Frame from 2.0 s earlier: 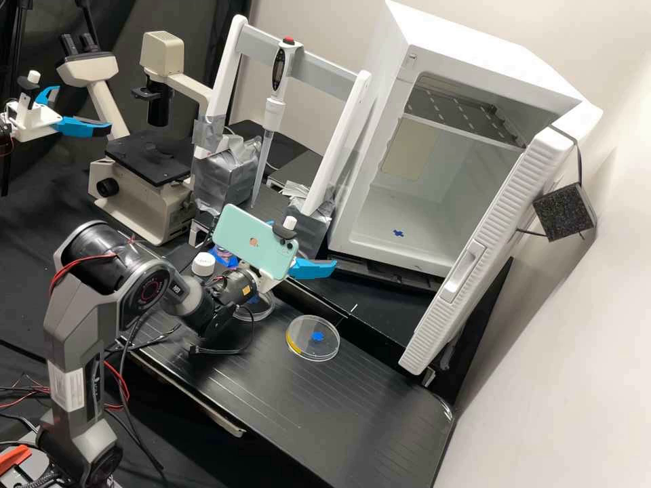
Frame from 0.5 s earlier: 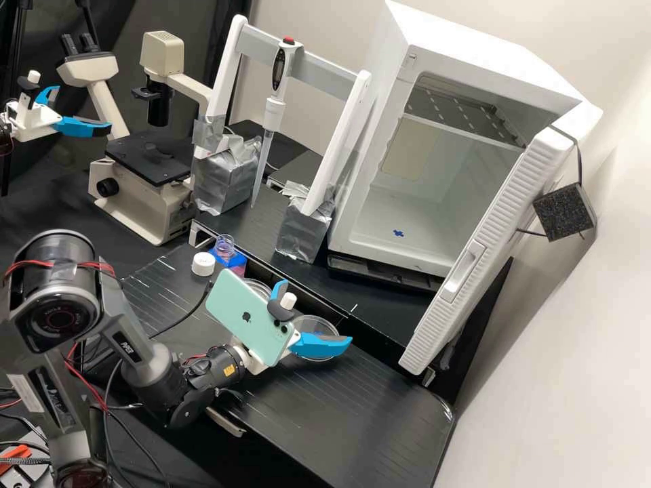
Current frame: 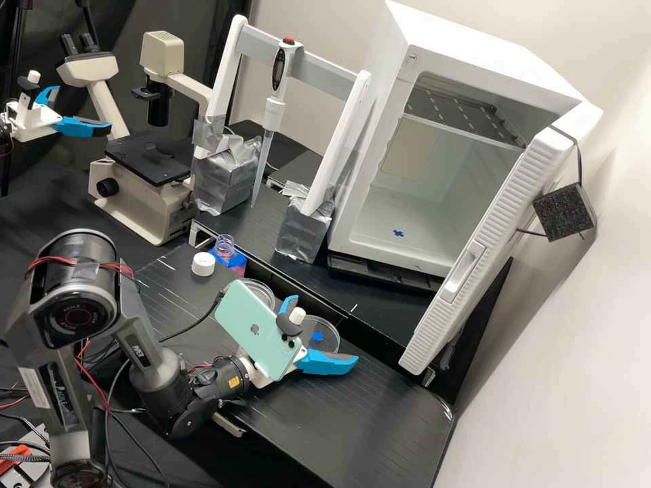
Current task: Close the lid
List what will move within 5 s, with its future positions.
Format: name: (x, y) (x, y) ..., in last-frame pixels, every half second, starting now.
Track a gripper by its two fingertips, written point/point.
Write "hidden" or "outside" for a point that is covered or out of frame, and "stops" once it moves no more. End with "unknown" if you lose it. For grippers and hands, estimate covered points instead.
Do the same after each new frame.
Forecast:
robot's right gripper: (348, 363)/(294, 305) (350, 364)/(294, 309) (346, 353)/(306, 314) (349, 353)/(308, 314) (349, 353)/(308, 314) (345, 350)/(305, 306) (311, 323)/(246, 272) (326, 341)/(266, 283) (336, 368)/(281, 306) (334, 368)/(279, 311) (337, 370)/(282, 315)

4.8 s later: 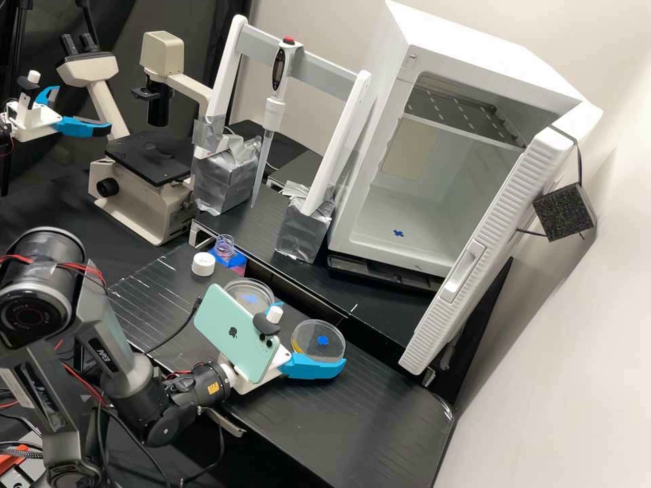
clear petri dish lid with blue mark: (318, 343) (318, 343) (318, 342) (318, 342) (310, 329) (302, 316) (261, 278) (246, 278) (251, 296) stops
robot's right gripper: (335, 367)/(279, 312) (345, 371)/(289, 315) (342, 361)/(303, 321) (345, 360)/(304, 319) (347, 360)/(307, 319) (343, 357)/(303, 313) (290, 292)/(240, 258) (274, 283)/(221, 261) (281, 299)/(229, 277) (288, 309)/(217, 278) (298, 313)/(228, 277)

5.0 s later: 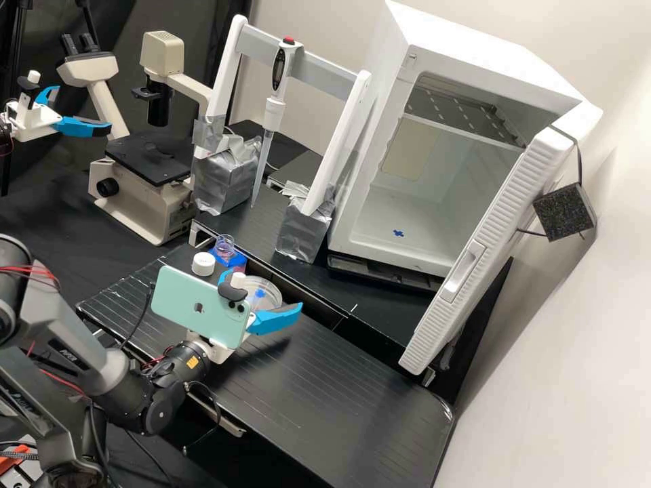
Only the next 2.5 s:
robot's right gripper: (298, 313)/(228, 277) (295, 296)/(223, 256) (307, 294)/(241, 250) (319, 316)/(257, 271) (325, 328)/(264, 281) (320, 307)/(256, 256)

